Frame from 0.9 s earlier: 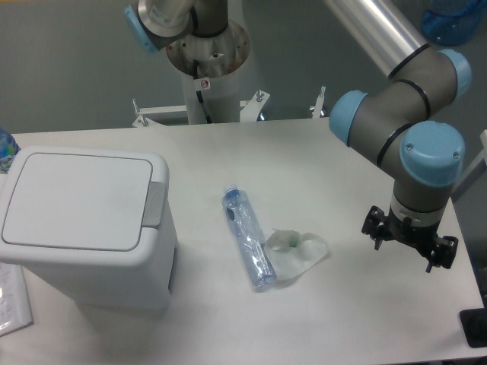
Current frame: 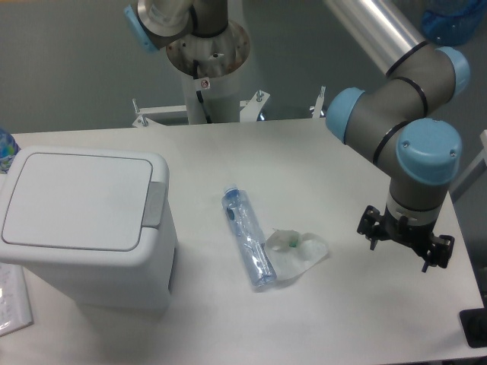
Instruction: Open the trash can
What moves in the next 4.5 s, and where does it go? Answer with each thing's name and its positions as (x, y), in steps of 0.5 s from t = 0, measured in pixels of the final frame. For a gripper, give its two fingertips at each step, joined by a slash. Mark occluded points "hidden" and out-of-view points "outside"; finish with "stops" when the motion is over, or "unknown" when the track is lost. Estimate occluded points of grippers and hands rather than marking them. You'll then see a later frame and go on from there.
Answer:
white trash can lid: (78, 201) (78, 201) (78, 201) (78, 201) (78, 201) (78, 201) (67, 195) (26, 173) (14, 175) (14, 175)
gripper: (426, 266)/(378, 246) (391, 265)/(339, 251) (345, 253)/(291, 247) (284, 244)/(226, 238) (235, 226)/(176, 213) (225, 227)/(168, 215) (217, 224)/(161, 212) (217, 225)/(161, 213) (239, 225)/(181, 214) (347, 243)/(294, 237)

